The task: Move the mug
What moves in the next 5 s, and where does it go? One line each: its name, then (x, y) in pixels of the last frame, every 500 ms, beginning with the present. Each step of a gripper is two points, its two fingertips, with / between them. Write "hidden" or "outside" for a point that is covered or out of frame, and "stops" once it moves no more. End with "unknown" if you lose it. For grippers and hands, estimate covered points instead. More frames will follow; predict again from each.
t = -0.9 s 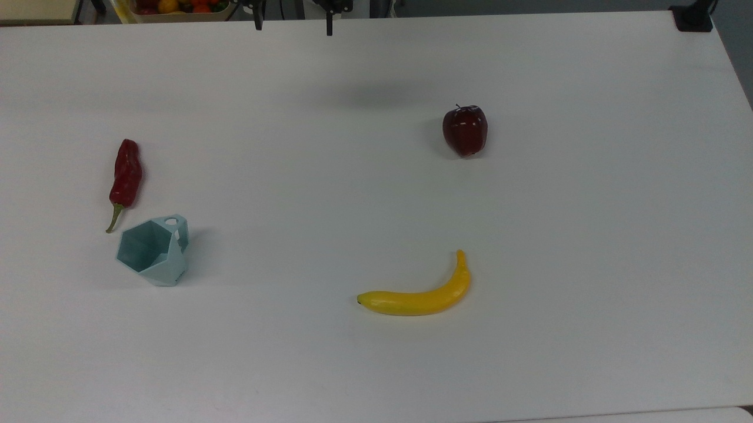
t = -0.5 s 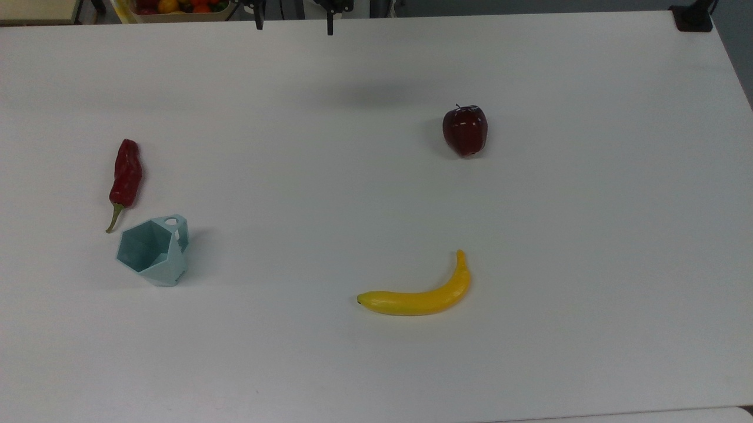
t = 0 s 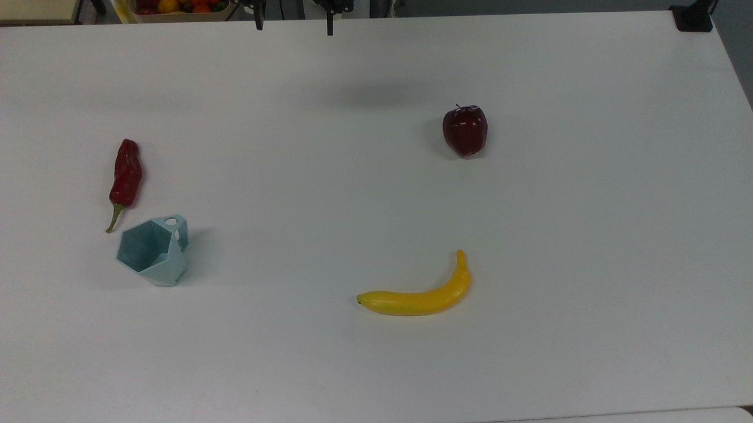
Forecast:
light blue hexagonal mug: (154, 250) (154, 250) (154, 250) (154, 250) (154, 250) (154, 250) (147, 252) (144, 253) (172, 239) (289, 172) (325, 150)
gripper: (263, 26)/(326, 31) (239, 33)/(301, 43) (184, 87)/(237, 109) (154, 148)/(197, 175) (157, 191)/(196, 218) (163, 219)/(194, 241) (170, 232)/(184, 241) (171, 234)/(180, 241) (181, 225)/(192, 231) (298, 156)/(311, 159) (324, 132)/(336, 134)

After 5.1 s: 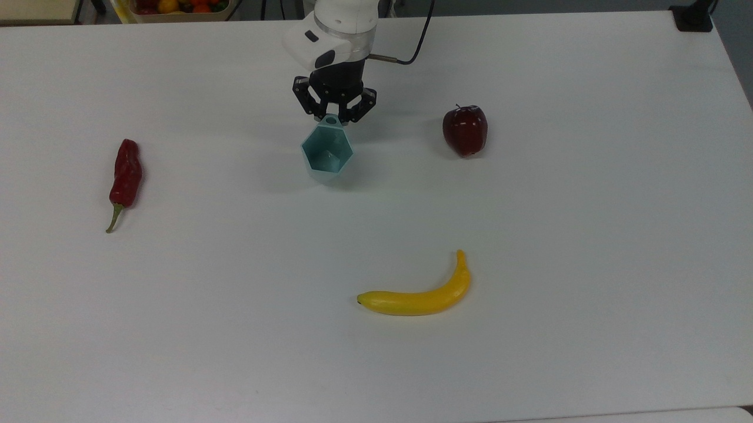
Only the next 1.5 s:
gripper: (324, 131)/(337, 133) (320, 126)/(336, 129) (300, 108)/(343, 118) (321, 67)/(377, 74)

